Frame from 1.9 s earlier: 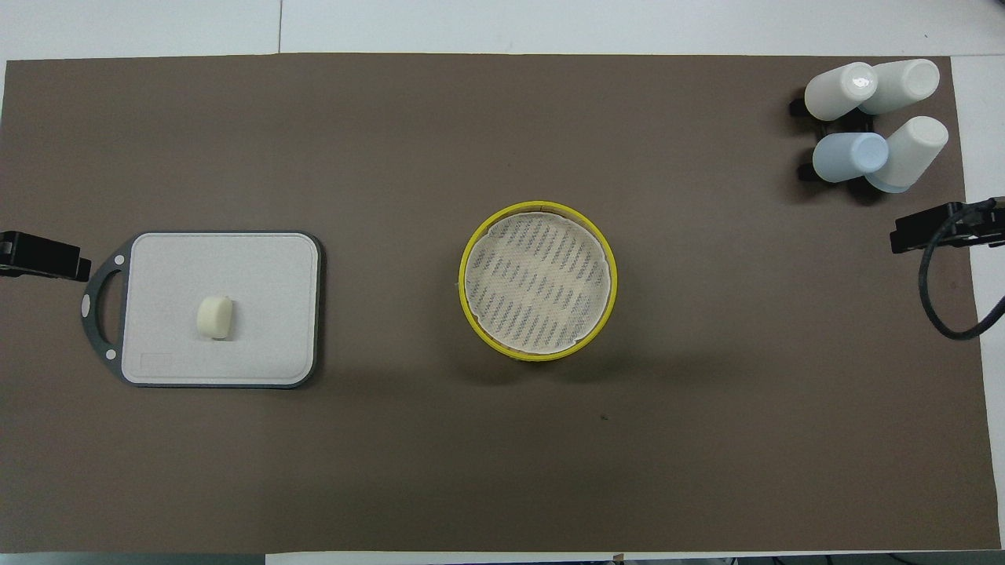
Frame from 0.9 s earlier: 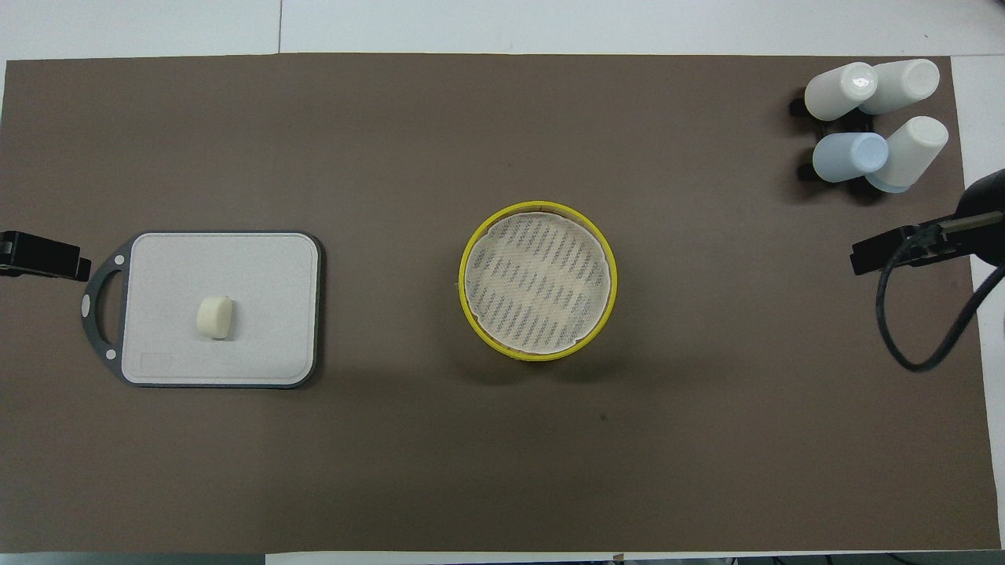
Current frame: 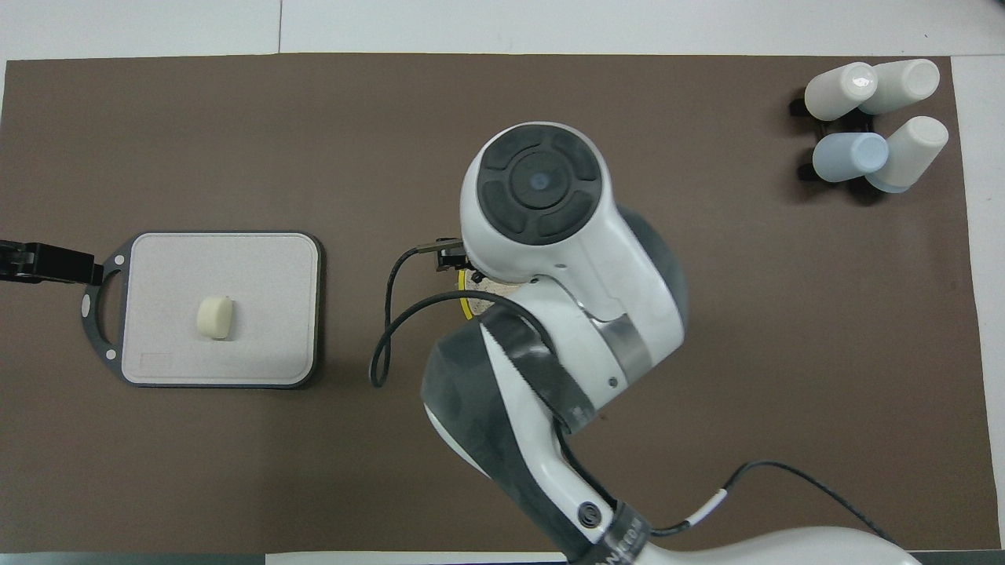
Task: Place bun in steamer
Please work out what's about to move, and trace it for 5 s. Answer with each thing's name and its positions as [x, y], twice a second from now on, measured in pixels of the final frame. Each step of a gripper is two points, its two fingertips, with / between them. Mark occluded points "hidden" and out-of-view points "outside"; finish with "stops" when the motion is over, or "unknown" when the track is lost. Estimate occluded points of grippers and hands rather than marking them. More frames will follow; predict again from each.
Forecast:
small white bun: [215, 317] [215, 317] [215, 317] [216, 313] [291, 273] [416, 232] hidden hidden [539, 276] hidden hidden
yellow-rimmed steamer lid with white liner: [539, 281] [539, 281] [543, 278] [602, 258] [680, 232] hidden hidden hidden hidden hidden [587, 256]
robot's left gripper: [113, 284]/[35, 280] [209, 329]/[151, 319] [224, 318]/[170, 309] [212, 312]/[194, 310] [266, 259]/[251, 261] [487, 239]/[473, 244] [538, 272]/[524, 277] [551, 265]/[506, 281] [425, 239]/[359, 261] [142, 267]/[55, 272] [72, 297]/outside
robot's right gripper: [517, 260]/[448, 266] [483, 289]/[421, 291] [469, 291]/[447, 292] [511, 274]/[506, 274] [651, 253]/[645, 254] [756, 240]/[750, 242] [767, 244]/[761, 247] [763, 244]/[756, 247] [750, 240]/[743, 242] [553, 265]/[547, 267] [474, 271]/[469, 272]

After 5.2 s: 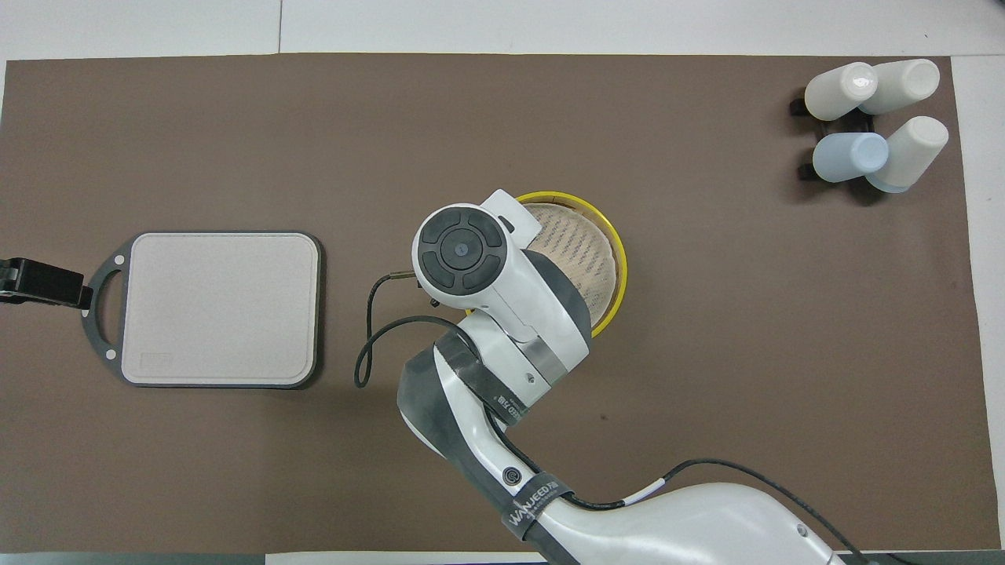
robot's left gripper: [74, 296]/outside [98, 274]/[9, 274] [93, 270]/[4, 270] stops
robot's right gripper: [471, 278]/[466, 278] [467, 279]/[462, 279] [462, 277]/[456, 277] [467, 282]/[462, 282] [462, 282]/[456, 282] [472, 290]/[431, 286] [636, 215]/[560, 216] [880, 246]/[792, 255] [945, 269]/[852, 275] [969, 257]/[876, 259] [979, 256]/[886, 257]

